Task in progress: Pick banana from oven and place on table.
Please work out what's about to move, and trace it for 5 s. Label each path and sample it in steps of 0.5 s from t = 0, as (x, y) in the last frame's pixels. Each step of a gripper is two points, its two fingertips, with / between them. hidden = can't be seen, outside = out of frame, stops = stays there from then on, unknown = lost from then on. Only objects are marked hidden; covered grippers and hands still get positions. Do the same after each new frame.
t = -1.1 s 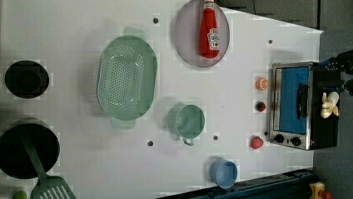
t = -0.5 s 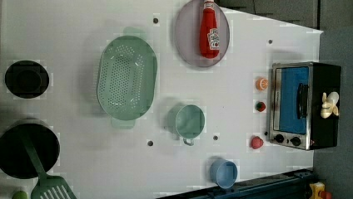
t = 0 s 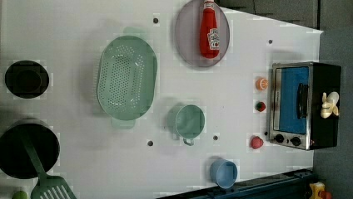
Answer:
peeled toy banana: (330, 105) (330, 105) (330, 105) (327, 105) (327, 99) (331, 101) hidden hidden (282, 85) (258, 96) (244, 99)
black robot gripper: outside outside (343, 106)/(351, 128) (321, 107)/(331, 125) (319, 102)/(324, 108) (323, 104)/(328, 111) outside outside (274, 92)/(281, 97) (252, 100)/(259, 107) (241, 99)/(249, 108)

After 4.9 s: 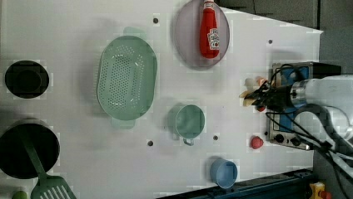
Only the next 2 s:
peeled toy banana: (250, 92) (226, 119) stops
black robot gripper: (244, 97)/(251, 104) (233, 104)/(245, 118) (260, 85)/(272, 106) outside outside

